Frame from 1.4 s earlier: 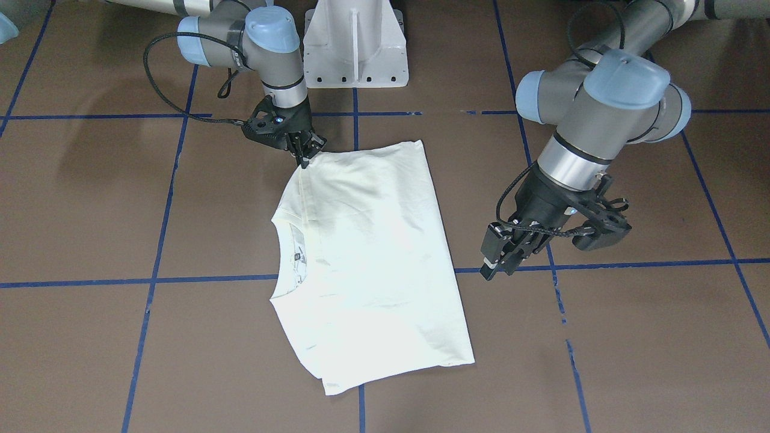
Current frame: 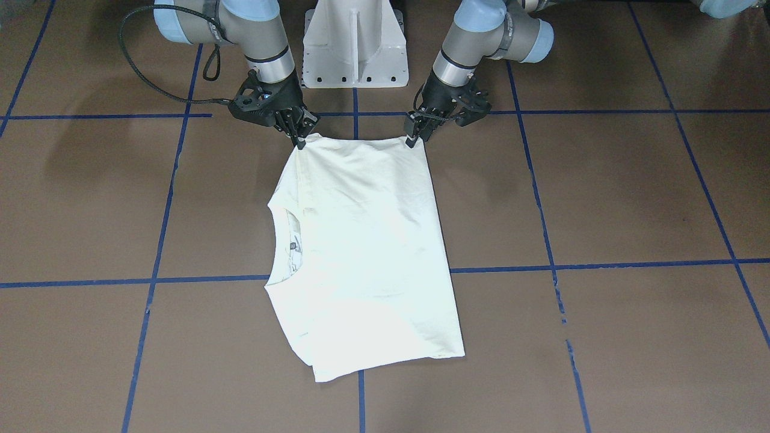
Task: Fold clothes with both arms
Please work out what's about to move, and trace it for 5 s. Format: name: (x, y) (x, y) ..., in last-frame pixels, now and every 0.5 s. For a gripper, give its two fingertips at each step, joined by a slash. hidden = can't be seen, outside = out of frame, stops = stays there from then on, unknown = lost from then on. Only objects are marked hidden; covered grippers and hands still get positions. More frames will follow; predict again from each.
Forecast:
white T-shirt: (365, 257) (364, 254) (363, 250) (361, 245) (357, 236) (352, 227) (354, 241) (355, 251) (354, 255) stops
robot's left gripper: (422, 141)/(409, 146) (425, 142)/(412, 148) (420, 144)/(417, 146) (413, 127)/(413, 127) (412, 85)/(412, 85) (414, 147)/(414, 147) (432, 217)/(431, 217) (442, 268)/(441, 269) (453, 275)/(444, 277) (449, 253)/(449, 253) (418, 234)/(418, 234)
robot's right gripper: (302, 149)/(300, 148) (301, 149)/(300, 149) (301, 149)/(300, 148) (301, 135)/(299, 135) (297, 101)/(295, 101) (282, 156)/(281, 156) (282, 222)/(281, 222) (286, 265)/(285, 265) (285, 272)/(284, 271) stops

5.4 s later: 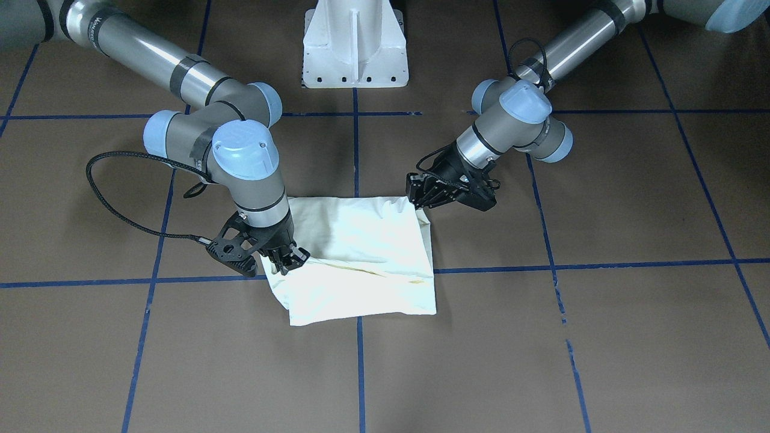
robot's left gripper: (403, 214)/(403, 214) (411, 180)/(411, 179) (404, 177)/(403, 177) (396, 215)/(396, 215) (419, 224)/(419, 224) (470, 235)/(470, 235) (619, 270)/(619, 270) (716, 266)/(716, 266) (712, 231)/(712, 230) (727, 224)/(714, 221) (763, 223)/(722, 216)
robot's right gripper: (285, 273)/(284, 272) (285, 273)/(283, 272) (285, 274)/(281, 273) (282, 288)/(248, 276) (242, 291)/(198, 278) (188, 286)/(143, 276) (59, 282)/(5, 282) outside outside outside outside

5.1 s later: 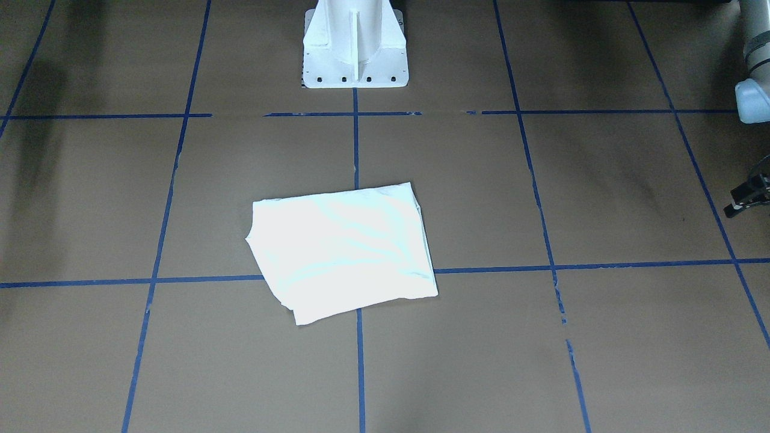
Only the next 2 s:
robot's left gripper: outside/(730, 216) outside/(769, 208) outside outside outside

